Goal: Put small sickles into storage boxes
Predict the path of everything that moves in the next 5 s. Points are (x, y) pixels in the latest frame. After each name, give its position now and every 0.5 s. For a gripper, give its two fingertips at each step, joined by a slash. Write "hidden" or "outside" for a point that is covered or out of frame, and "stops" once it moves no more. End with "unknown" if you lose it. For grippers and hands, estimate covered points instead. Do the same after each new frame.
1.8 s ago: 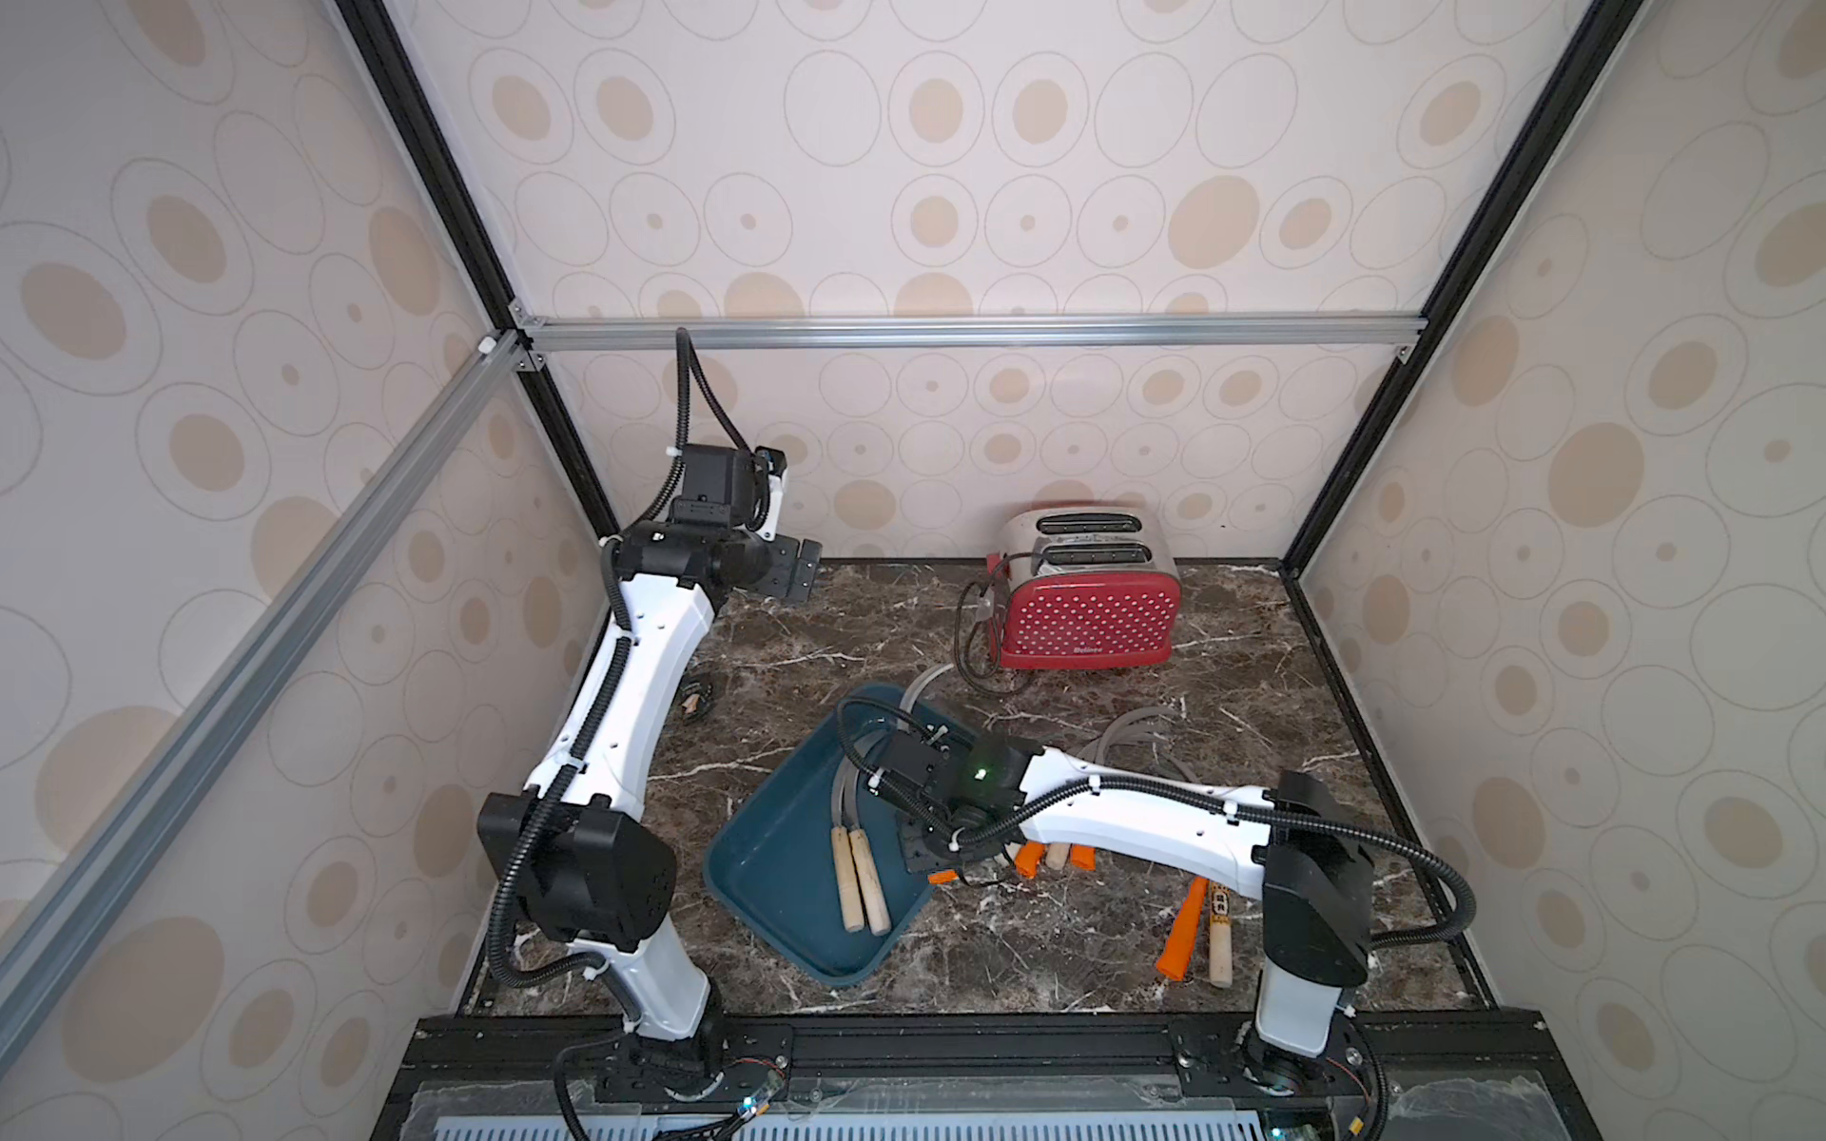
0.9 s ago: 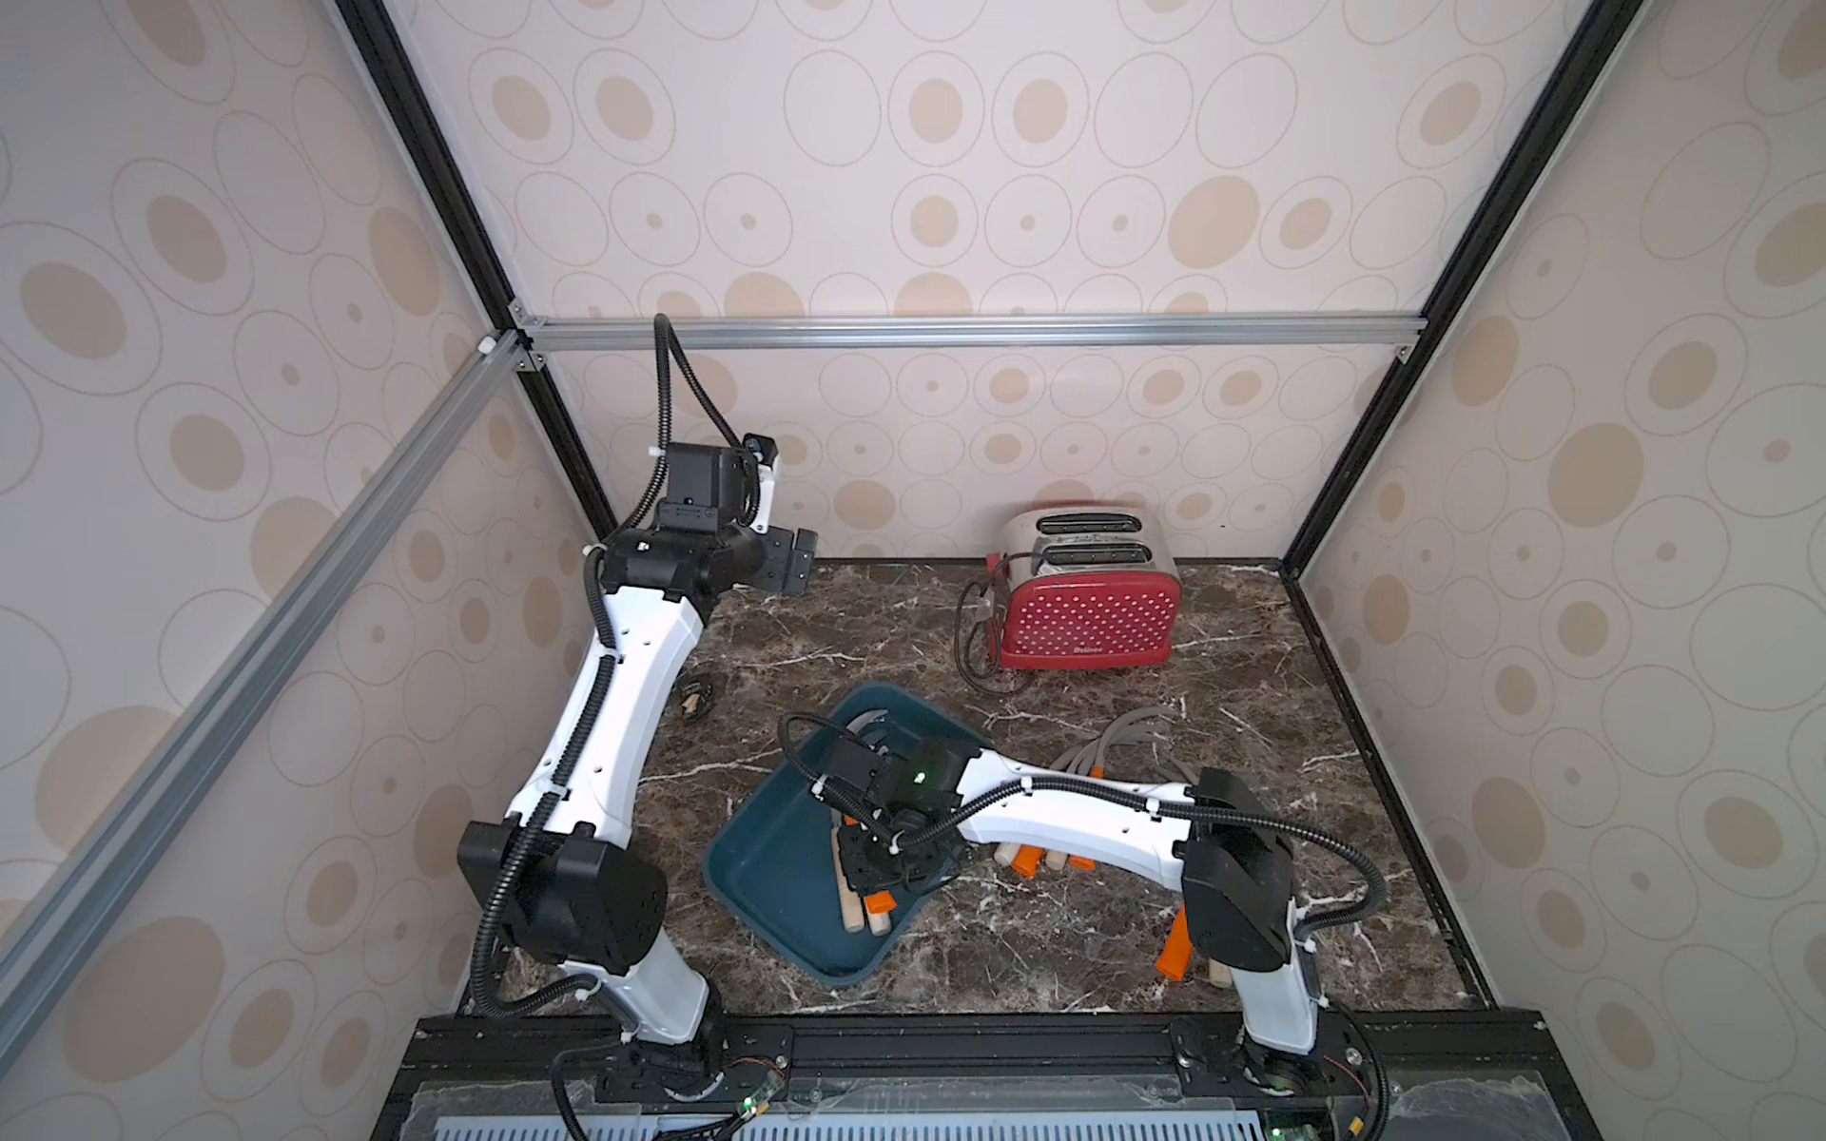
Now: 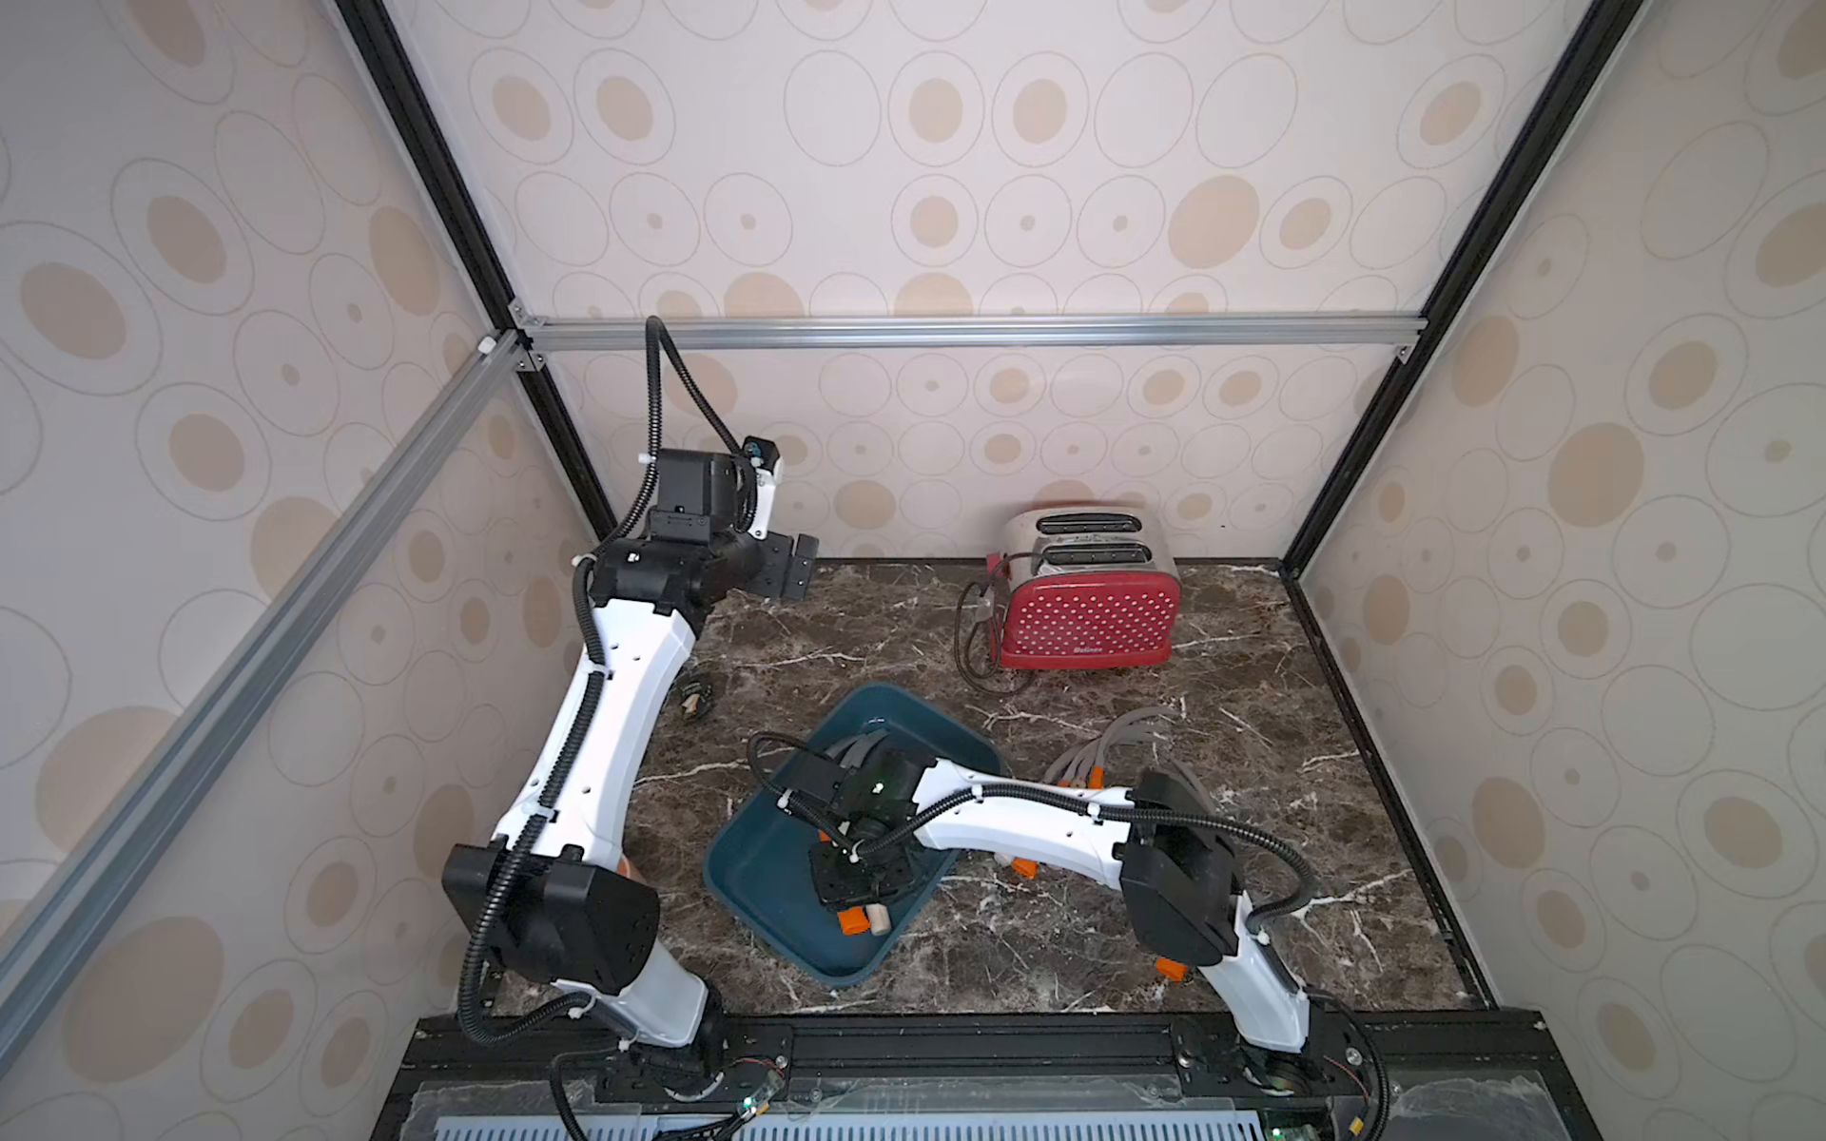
robot's left gripper: (735, 537)/(811, 556) (733, 541)/(809, 561) (736, 553)/(812, 573) (741, 558)/(816, 578) (747, 557)/(821, 580) (767, 573)/(835, 600) (776, 591)/(841, 619) (785, 600)/(847, 628) stops
robot's right gripper: (838, 904)/(859, 899) (831, 915)/(852, 910) (830, 920)/(852, 914) (826, 916)/(855, 907) (906, 804)/(933, 798) (1041, 753)/(1070, 752) (1074, 770)/(1138, 780) (1069, 803)/(1111, 811) (1055, 805)/(1085, 810) (1044, 794)/(1074, 799) (1083, 802)/(1117, 811)

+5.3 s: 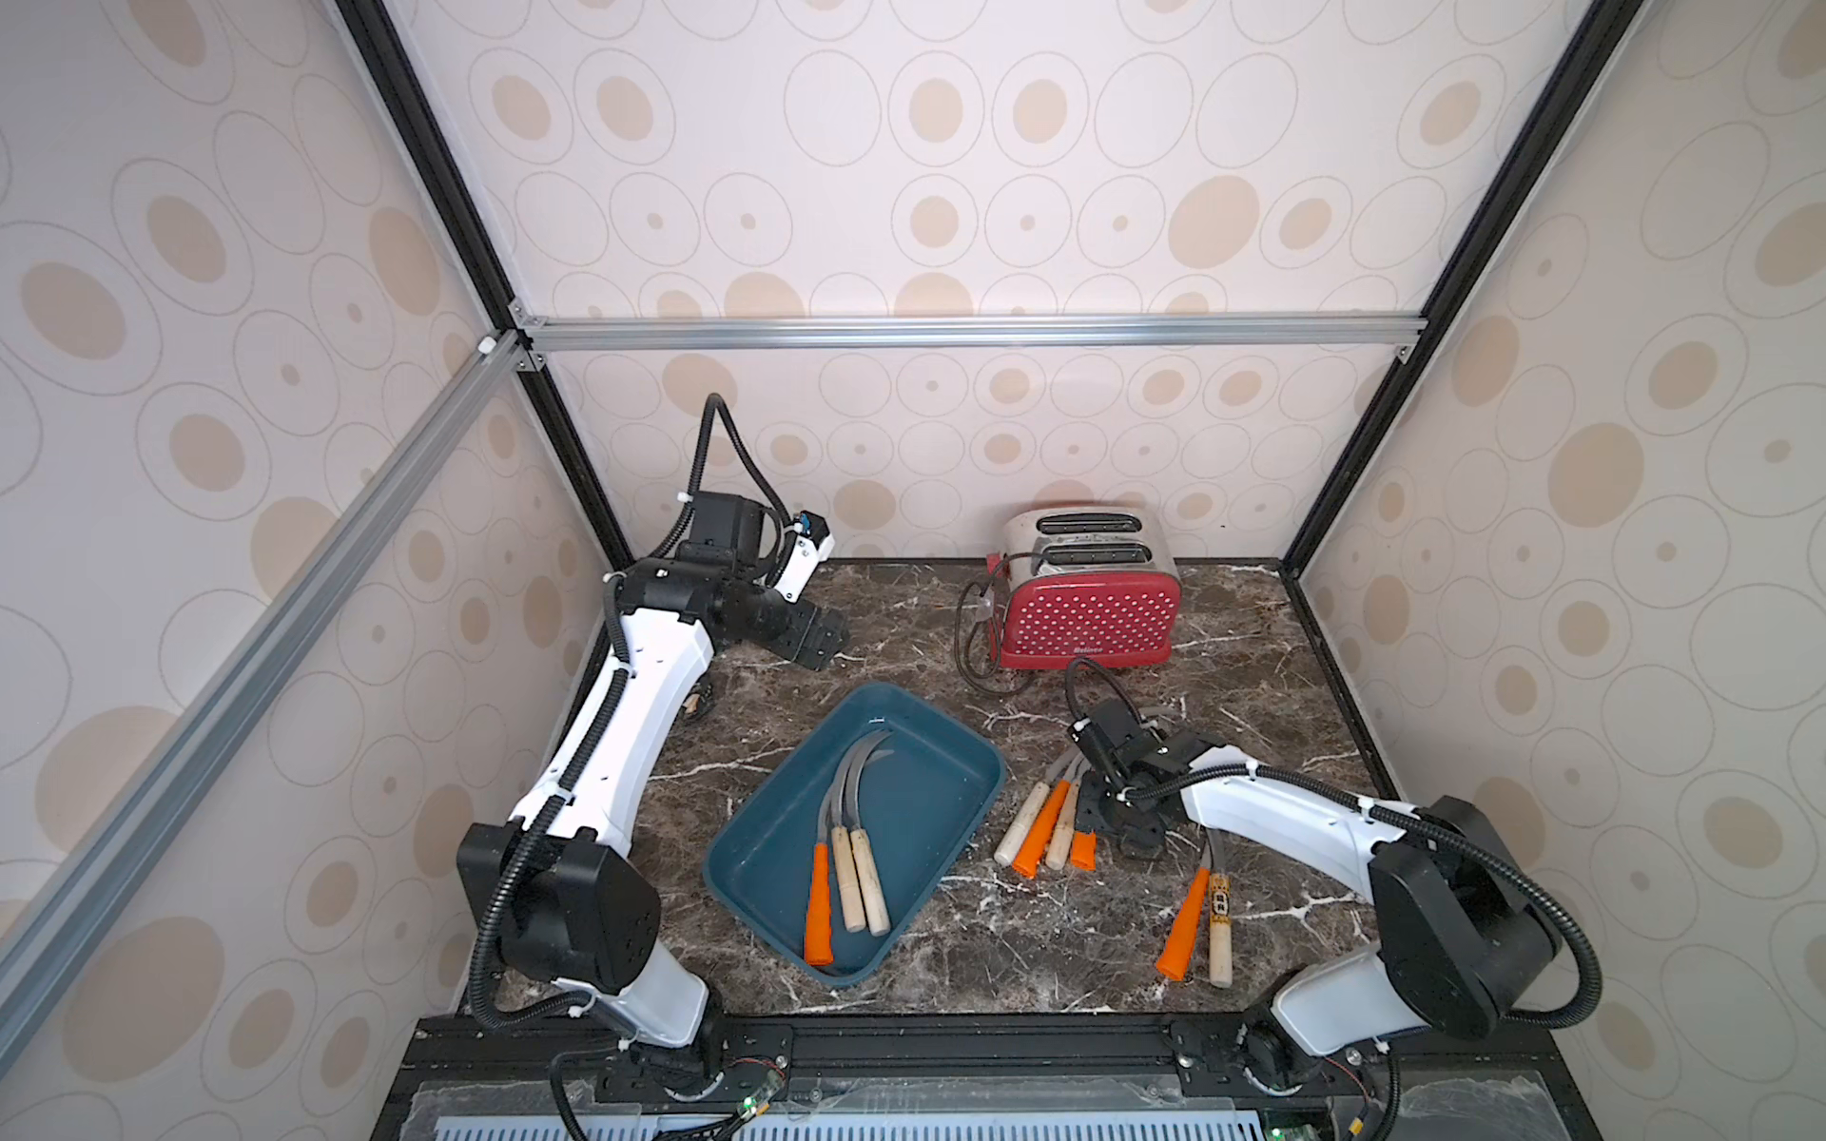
robot's left gripper: (786, 611)/(848, 639) (788, 614)/(850, 641) (792, 614)/(854, 643) (801, 616)/(861, 645) (846, 612)/(904, 650) (933, 661)/(981, 711) (1003, 714)/(1043, 767) (1033, 763)/(1069, 810) (1031, 772)/(1061, 809) (1031, 771)/(1059, 803) (1022, 766)/(1050, 798)
robot's right gripper: (1088, 815)/(1123, 825) (1081, 823)/(1114, 834) (1081, 829)/(1112, 838) (1086, 828)/(1114, 837) (1086, 821)/(1117, 829) (1123, 791)/(1153, 803) (1160, 787)/(1189, 802) (1186, 783)/(1215, 800) (1185, 789)/(1214, 806) stops

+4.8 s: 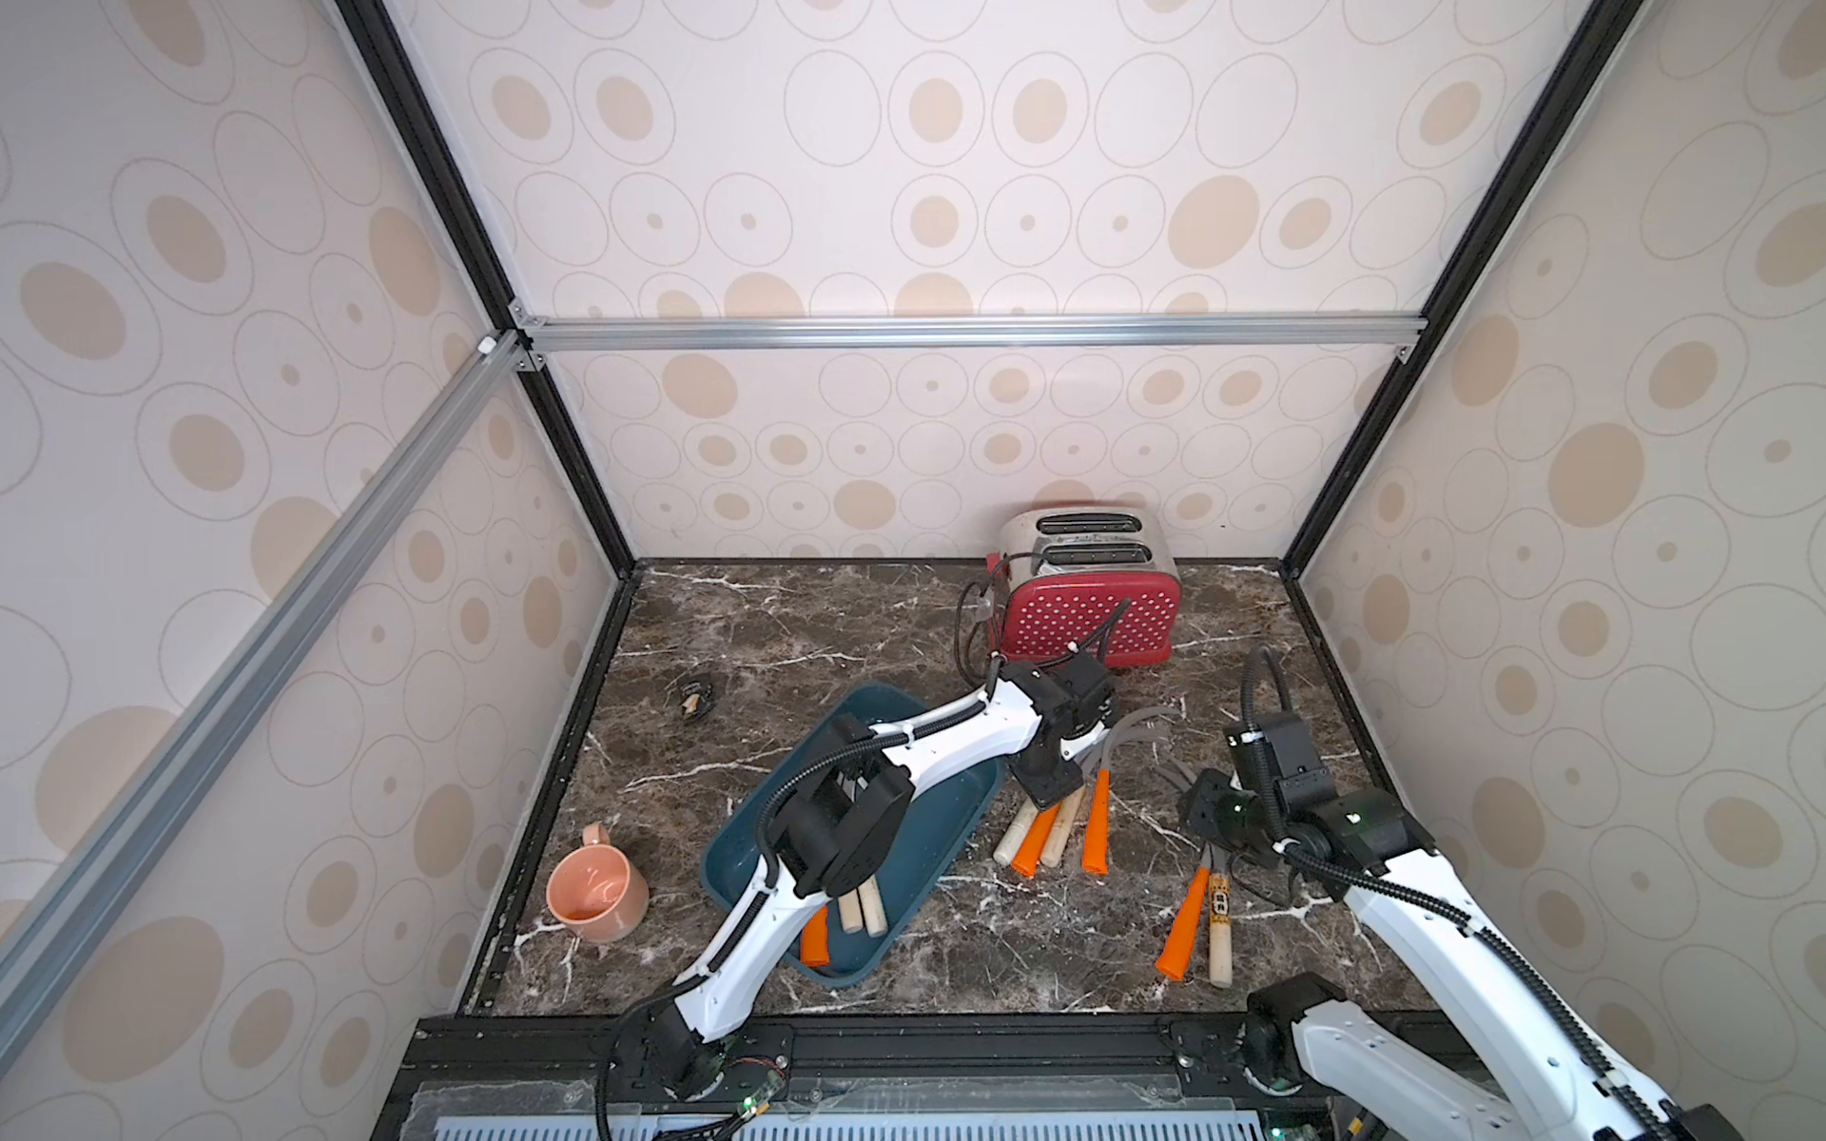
wooden-handled sickle: (1041, 796) (1040, 794) (1039, 792) (1038, 788) (1039, 781) (1042, 776) (1044, 762) (1042, 749) (1041, 739) stops
robot's left gripper: (1026, 766)/(1053, 798) (1016, 772)/(1043, 802) (1013, 784)/(1039, 812) (1020, 786)/(1039, 807) (1030, 790)/(1039, 799) (1037, 782)/(1046, 790) (1030, 757)/(1039, 767) (1022, 734)/(1030, 745) stops

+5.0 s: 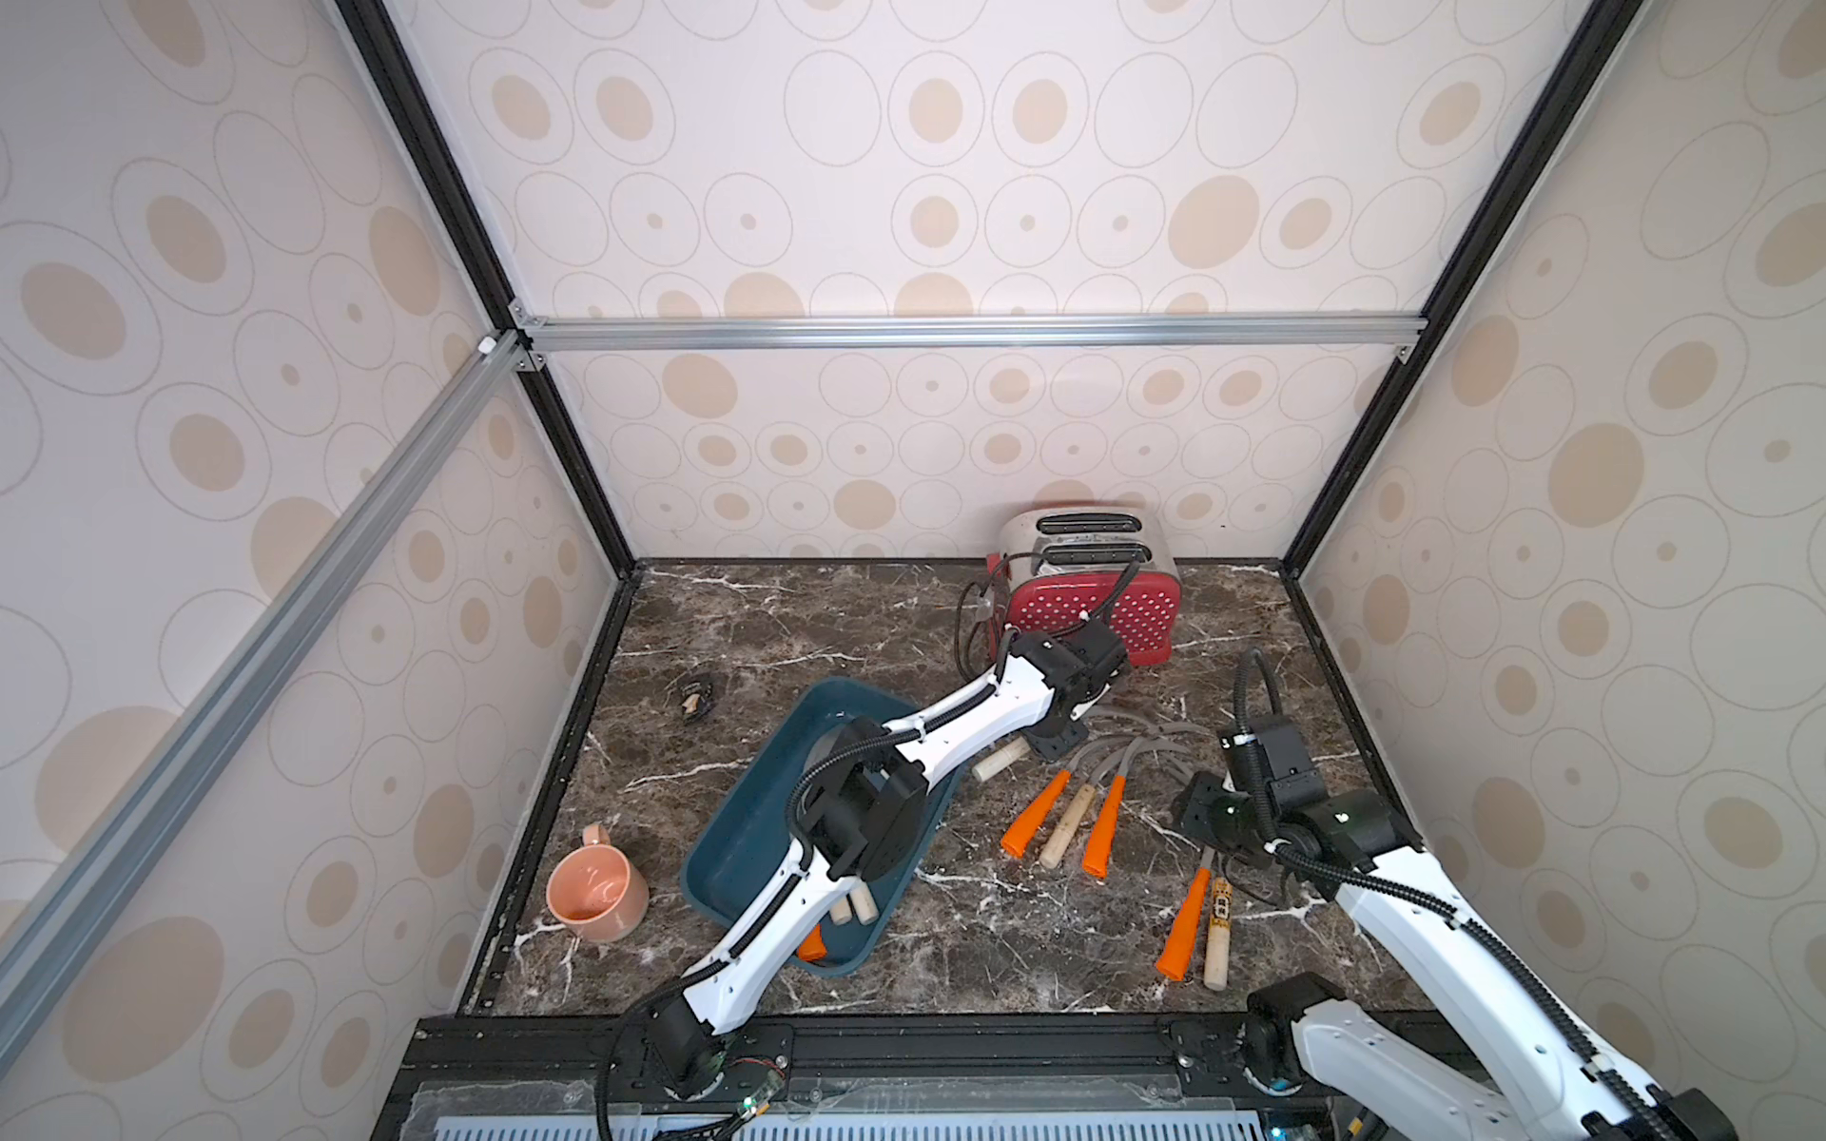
wooden-handled sickle: (1047, 733) (1065, 718) (977, 724) (908, 745) (862, 773) (817, 802) stops
robot's left gripper: (1033, 729)/(1042, 739) (1055, 715)/(1065, 724) (996, 719)/(1007, 730) (849, 737)/(861, 745) (811, 788)/(823, 794) (802, 803)/(814, 809) (809, 821)/(821, 826) (807, 811)/(829, 821) (794, 768)/(841, 791) (763, 681)/(822, 704) (758, 718)/(811, 734)
robot's right gripper: (1178, 802)/(1207, 818) (1194, 793)/(1224, 809) (1192, 781)/(1224, 798) (1177, 773)/(1206, 789) (1175, 773)/(1204, 789) (1166, 771)/(1195, 786) (1164, 771)/(1193, 787) stops

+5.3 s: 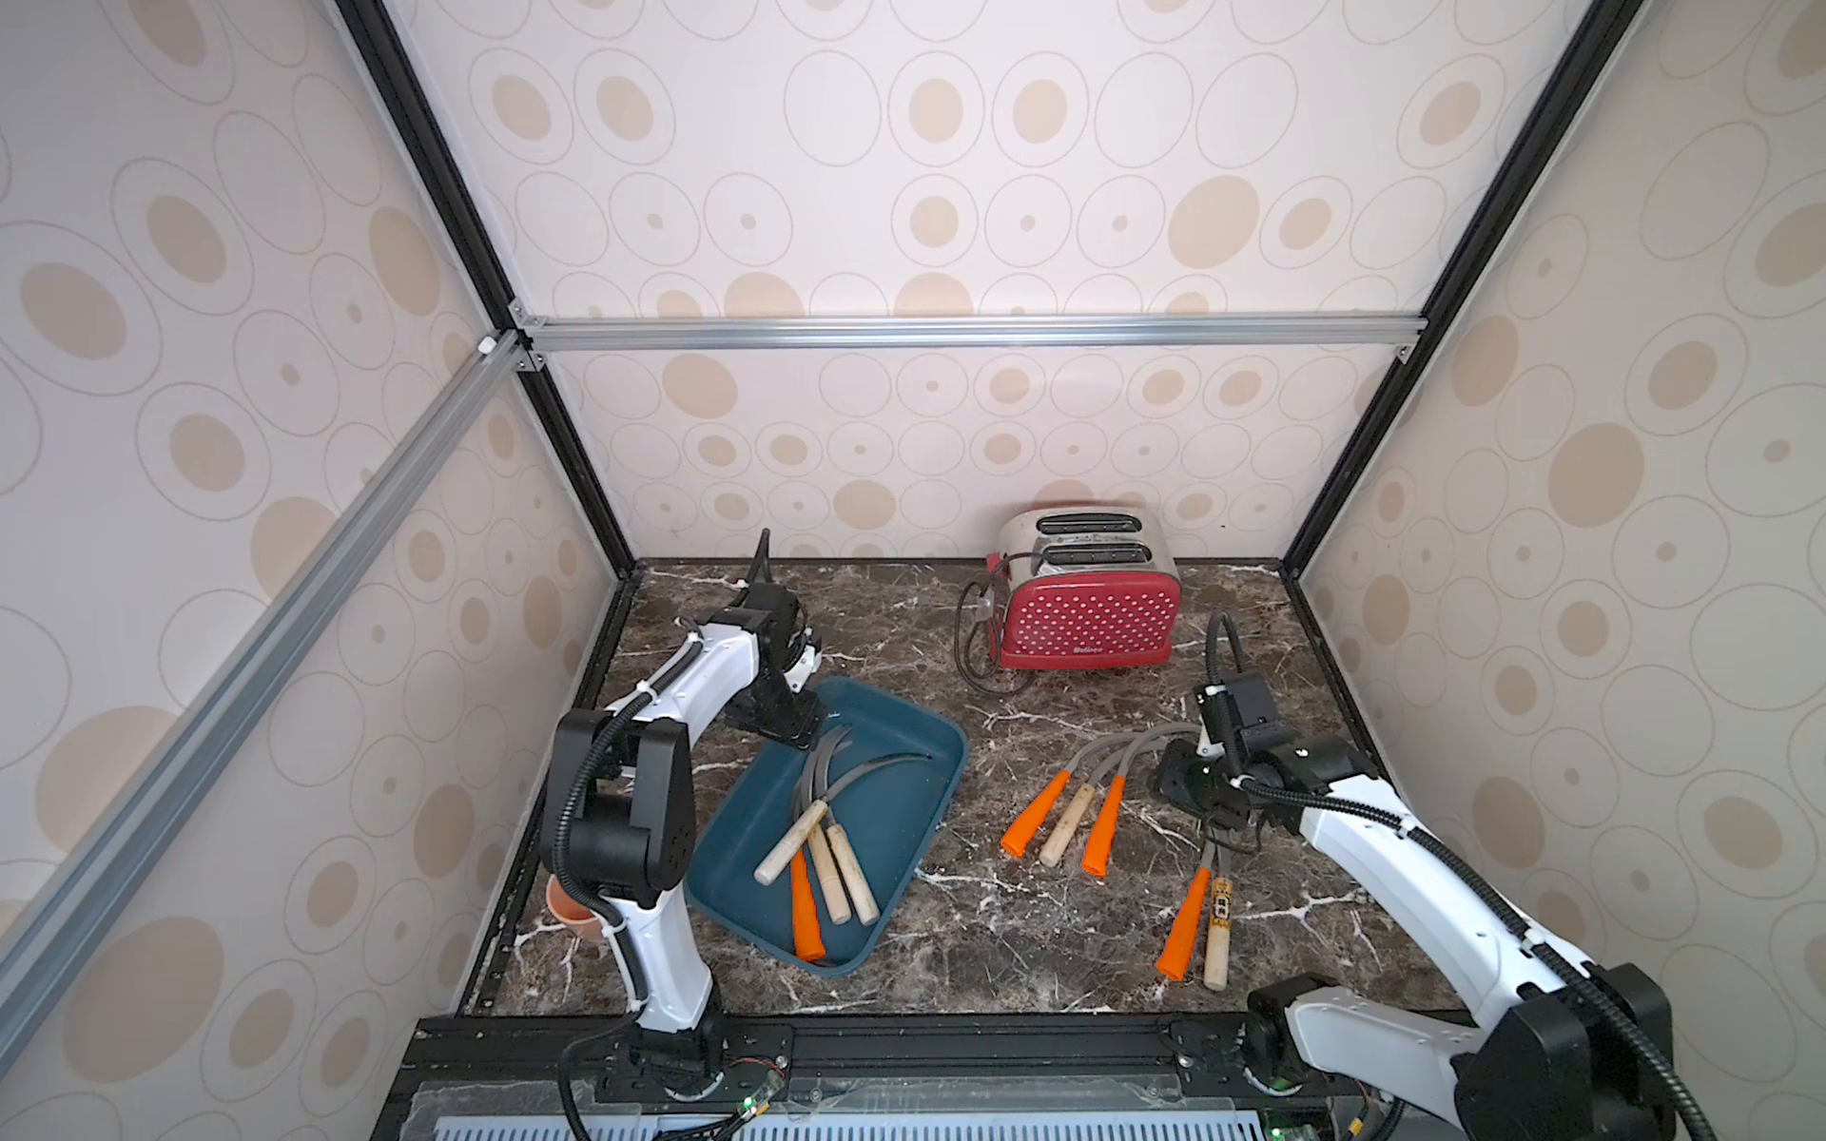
robot's left gripper: (768, 731)/(815, 743) (784, 735)/(823, 743) (788, 735)/(832, 743) (767, 665)/(825, 680) (750, 563)/(819, 580) (753, 567)/(822, 585) stops
robot's right gripper: (1153, 779)/(1184, 794) (1153, 779)/(1184, 794) (1151, 780)/(1181, 795) (1105, 778)/(1136, 789) (1061, 791)/(1089, 799) (1055, 804)/(1089, 814) (1059, 816)/(1090, 825) stops

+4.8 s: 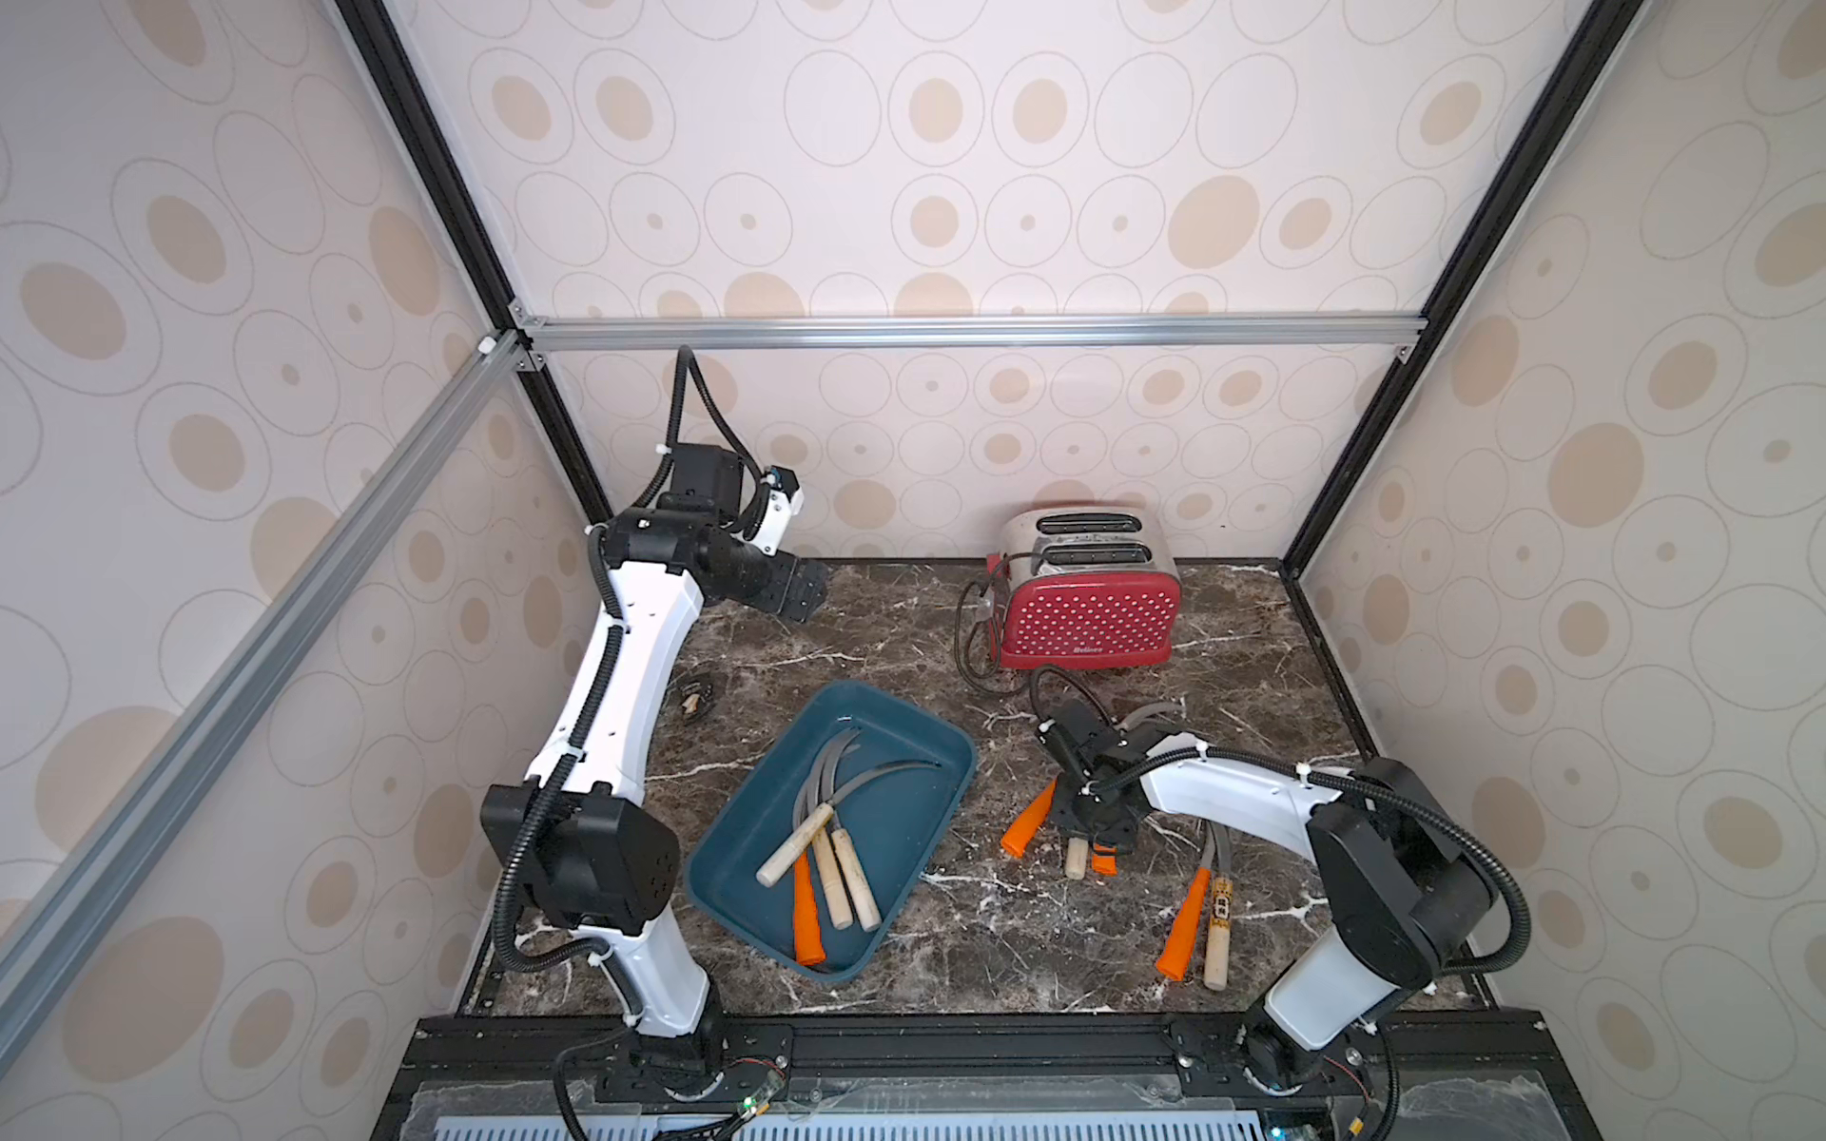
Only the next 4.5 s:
wooden-handled sickle: (1084, 802) (1082, 794) (1074, 791) (1074, 788) (1075, 786) (1057, 790) (961, 792) (893, 806) (861, 829) (847, 841)
robot's left gripper: (755, 576)/(821, 594) (753, 572)/(820, 589) (749, 567)/(818, 584) (748, 563)/(818, 578) (747, 559)/(817, 574) (745, 558)/(815, 573) (737, 550)/(809, 562) (716, 535)/(793, 546) (719, 536)/(796, 548) (725, 546)/(801, 558)
robot's right gripper: (1074, 823)/(1089, 828) (1070, 815)/(1085, 818) (1063, 815)/(1077, 818) (1058, 807)/(1072, 809) (1068, 805)/(1082, 807) (1053, 826)/(1068, 826) (965, 821)/(979, 818) (881, 831)/(897, 829) (845, 852)/(861, 849) (849, 868)/(864, 867)

